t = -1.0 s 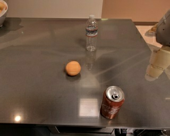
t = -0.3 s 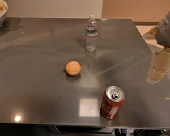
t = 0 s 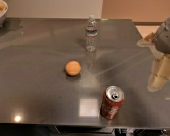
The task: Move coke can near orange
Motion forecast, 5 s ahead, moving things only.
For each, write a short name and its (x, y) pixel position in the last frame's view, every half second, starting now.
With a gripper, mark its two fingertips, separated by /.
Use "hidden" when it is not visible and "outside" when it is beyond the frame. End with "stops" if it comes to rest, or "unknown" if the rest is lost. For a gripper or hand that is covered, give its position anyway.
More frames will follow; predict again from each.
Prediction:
red coke can: (112, 103) (112, 103) (112, 103) (112, 103) (112, 103) (111, 100) (107, 94) (98, 80) (90, 71) (89, 71) (88, 71)
robot gripper: (137, 44)/(152, 91) (123, 56)/(142, 107) (111, 66)/(132, 119) (105, 72)/(126, 124) (102, 79)/(120, 123) (102, 87)/(110, 110) (99, 81)/(106, 103) (91, 67)/(96, 87) (83, 58)/(87, 76) (83, 58)/(85, 75) (82, 58)/(83, 74)

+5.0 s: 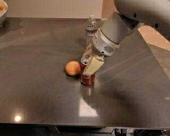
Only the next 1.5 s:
robot gripper: (82, 58)/(83, 74) (82, 58)/(83, 74) (82, 58)/(83, 74) (82, 54)/(86, 79)

